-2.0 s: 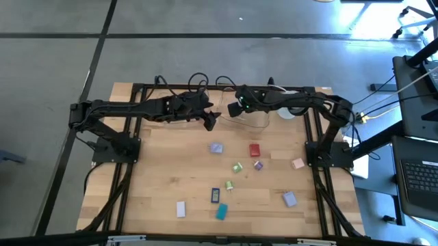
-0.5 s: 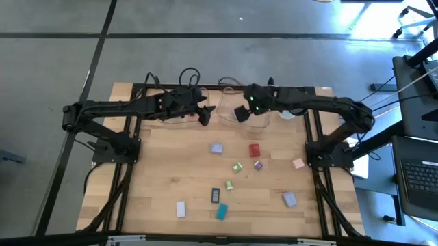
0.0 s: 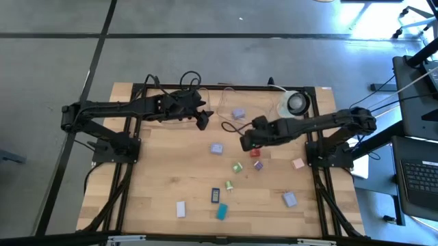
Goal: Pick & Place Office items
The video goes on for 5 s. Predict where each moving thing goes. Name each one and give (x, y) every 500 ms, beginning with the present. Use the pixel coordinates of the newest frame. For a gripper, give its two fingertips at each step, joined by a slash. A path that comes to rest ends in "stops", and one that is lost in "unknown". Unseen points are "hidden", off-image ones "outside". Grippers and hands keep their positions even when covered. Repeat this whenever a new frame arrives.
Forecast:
red charger: (255, 150) (255, 150) (255, 150) hidden hidden hidden (250, 95) (251, 92) hidden hidden hidden
robot's right gripper: (248, 140)/(261, 136) (249, 144)/(262, 143) (247, 148)/(259, 146) (247, 148)/(255, 146) (242, 145)/(251, 143) (240, 111)/(248, 107) (242, 95)/(250, 89) (245, 97)/(253, 92) (240, 106)/(249, 103) (242, 110)/(250, 106) (243, 112)/(251, 108)

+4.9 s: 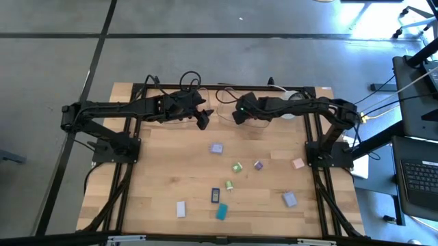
lavender charger: (289, 199) (289, 199) (289, 199) (289, 199) (289, 199) (289, 199) (289, 199) (289, 199) (289, 200) (285, 199) (276, 195)
robot's right gripper: (243, 111)/(251, 107) (243, 114)/(250, 110) (240, 117)/(250, 113) (240, 116)/(250, 111) (268, 137)/(277, 129) (279, 173)/(287, 165) (281, 193)/(294, 187) (285, 198)/(299, 195) (281, 202)/(294, 199) (282, 203)/(292, 200) (268, 196)/(277, 193)

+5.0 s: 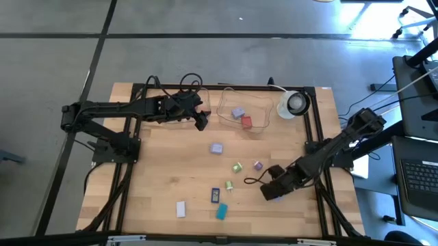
lavender charger: (276, 195) hidden (255, 118) (249, 106) (248, 108) (245, 105) (242, 104) (239, 105) hidden hidden (238, 111)
robot's right gripper: (268, 196)/(277, 193) (255, 153)/(262, 151) (246, 121)/(251, 118) (242, 109)/(245, 105) (242, 113)/(244, 108) (238, 107)/(243, 102) (239, 107)/(246, 104) (235, 111)/(243, 107) (237, 113)/(244, 109) (235, 114)/(245, 108) (255, 118)/(265, 110)

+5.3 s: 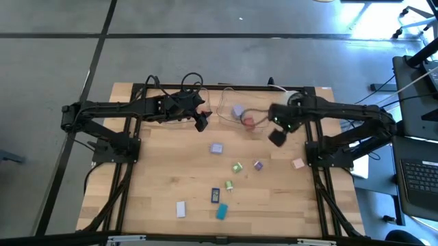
pink charger: (298, 163) hidden (298, 163) (298, 163) (298, 163) hidden (266, 115) (262, 104) (259, 97) stops
robot's right gripper: (276, 137)/(284, 127) (296, 164)/(298, 152) (299, 167)/(297, 155) (301, 168)/(301, 156) (296, 167)/(296, 158) (293, 167)/(294, 160) (269, 139)/(275, 133) (254, 102)/(260, 97) (256, 98)/(258, 90) (255, 100)/(257, 91) (252, 102)/(255, 94)

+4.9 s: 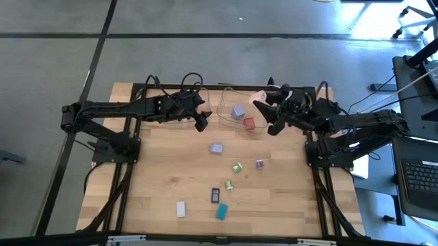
pink charger: (258, 98) hidden hidden hidden hidden hidden (253, 122) (253, 122) hidden hidden (253, 122)
robot's right gripper: (254, 101)/(256, 92) (247, 105)/(252, 100) (239, 109)/(246, 106) (239, 111)/(246, 110) (246, 113)/(253, 111) (245, 112)/(253, 110) (240, 104)/(249, 101) (230, 138)/(229, 126) (235, 161)/(229, 149) (238, 178)/(232, 167) (237, 175)/(231, 164)

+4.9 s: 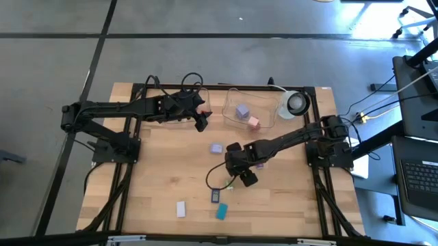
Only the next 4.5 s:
green and white charger: hidden hidden hidden (213, 150) (219, 137) (229, 114) hidden hidden hidden hidden
robot's right gripper: (237, 175)/(232, 164) (237, 175)/(233, 165) (232, 171)/(231, 165) (215, 164)/(215, 157) (213, 142)/(214, 134) (224, 115)/(227, 108) (230, 108)/(235, 102) (248, 101)/(253, 98) (256, 104)/(261, 103) (256, 110)/(261, 107)

